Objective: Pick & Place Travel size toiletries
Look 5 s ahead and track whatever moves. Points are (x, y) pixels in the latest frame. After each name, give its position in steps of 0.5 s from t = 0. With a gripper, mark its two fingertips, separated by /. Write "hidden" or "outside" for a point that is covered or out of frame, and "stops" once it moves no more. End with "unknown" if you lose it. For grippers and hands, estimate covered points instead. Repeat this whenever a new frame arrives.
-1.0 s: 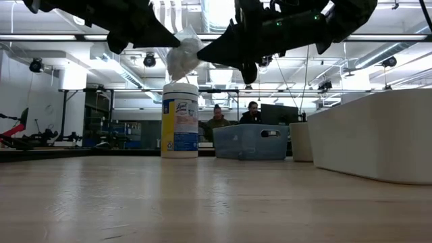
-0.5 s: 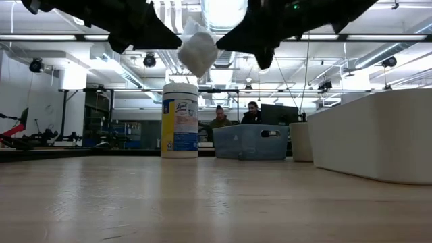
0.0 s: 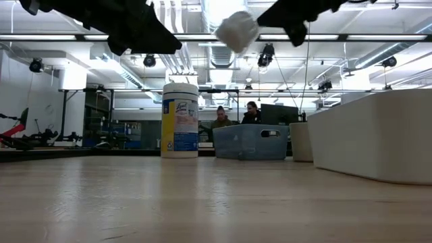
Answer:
clear bag of cotton pads: (237, 30) (298, 53) (358, 76) (407, 95) hidden hidden hidden hidden hidden hidden hidden
robot's left gripper: (174, 49)/(180, 45) (173, 54)/(178, 50) (173, 54)/(178, 50) (173, 54)/(179, 50) (173, 54)/(179, 50) (173, 54)/(178, 50) (173, 54)/(178, 50) (174, 57)/(177, 53) (164, 44)/(159, 37) (132, 29)/(123, 18) (126, 36)/(117, 25)
robot's right gripper: (256, 24)/(256, 24) (327, 36)/(327, 36) (388, 58)/(388, 58) outside outside outside outside (395, 63)/(395, 78) (349, 38)/(327, 58) (352, 52)/(324, 70) (356, 48)/(322, 66)

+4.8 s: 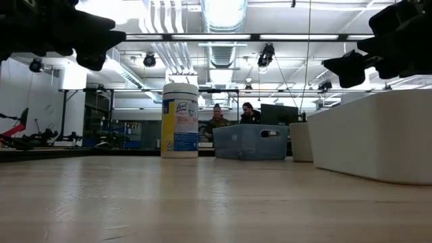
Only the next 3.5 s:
robot's left gripper: (126, 34)/(116, 23) (126, 36)/(117, 26) (110, 27)/(93, 16) (91, 22)/(72, 13) (90, 38)/(70, 30) (89, 44)/(69, 39) (91, 61)/(71, 55) (106, 88)/(96, 81)
robot's right gripper: (355, 46)/(323, 63) (354, 53)/(323, 71) (352, 54)/(325, 70) (354, 35)/(329, 49) (373, 11)/(349, 25) (377, 31)/(350, 42) (378, 42)/(346, 59) (356, 45)/(332, 66)

